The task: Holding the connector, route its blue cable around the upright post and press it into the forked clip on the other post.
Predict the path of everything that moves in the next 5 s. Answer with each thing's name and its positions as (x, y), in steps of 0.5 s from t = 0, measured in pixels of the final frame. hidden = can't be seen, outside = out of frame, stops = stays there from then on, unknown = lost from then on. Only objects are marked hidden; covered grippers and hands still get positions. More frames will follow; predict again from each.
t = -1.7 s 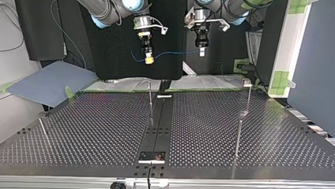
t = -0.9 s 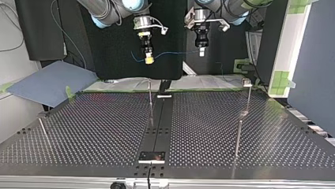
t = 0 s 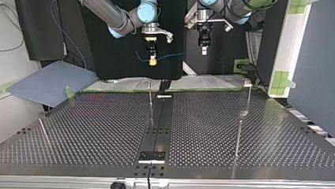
blue cable: (185, 53) (185, 65) (186, 79) (188, 88) (191, 102) (198, 106) (205, 110) (211, 115) (217, 126) (222, 131) (219, 131)
robot's left gripper: (204, 53) (208, 63) (210, 77) (215, 79) (223, 87) (242, 99) (264, 116) (270, 134) (276, 140) (293, 144) (284, 141)
robot's right gripper: (153, 61) (152, 72) (153, 84) (152, 94) (155, 109) (157, 114) (164, 117) (171, 123) (178, 128) (177, 134) (171, 135)

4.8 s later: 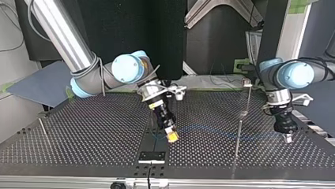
blue cable: (221, 132) (215, 130) (208, 128) (207, 119) (205, 112) (202, 108) (199, 102) (197, 97) (195, 95) (193, 93) (193, 92)
robot's left gripper: (290, 141) (270, 138) (256, 132) (251, 133) (247, 131) stops
robot's right gripper: (174, 135) (167, 133) (168, 123) (168, 110) (165, 101) (162, 92) (158, 72) (152, 67) (146, 64) (142, 60) (141, 56)

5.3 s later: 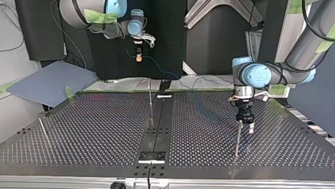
blue cable: (193, 92) (195, 89) (196, 85) (195, 84) (196, 83) (195, 83) (193, 85) stops
robot's left gripper: (247, 129) (247, 129) (248, 129) (247, 129) (245, 125) (247, 113) (259, 108) (278, 120) (302, 132) (283, 133) (244, 113)
robot's right gripper: (139, 57) (137, 60) (130, 61) (122, 61) (125, 62) (123, 63) (121, 64) stops

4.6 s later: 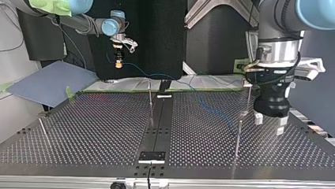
robot's left gripper: (272, 128) (240, 110) (239, 104) (252, 104) (259, 101) (259, 101) (258, 101) (253, 101) (234, 100) (225, 96) (219, 100)

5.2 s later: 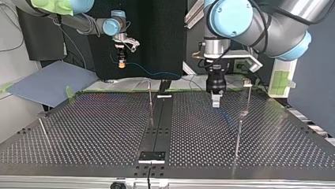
robot's left gripper: (215, 102) (197, 97) (198, 88) (209, 102) (216, 105) (216, 110) (216, 112) (209, 105) (207, 99) (203, 93) (197, 87)

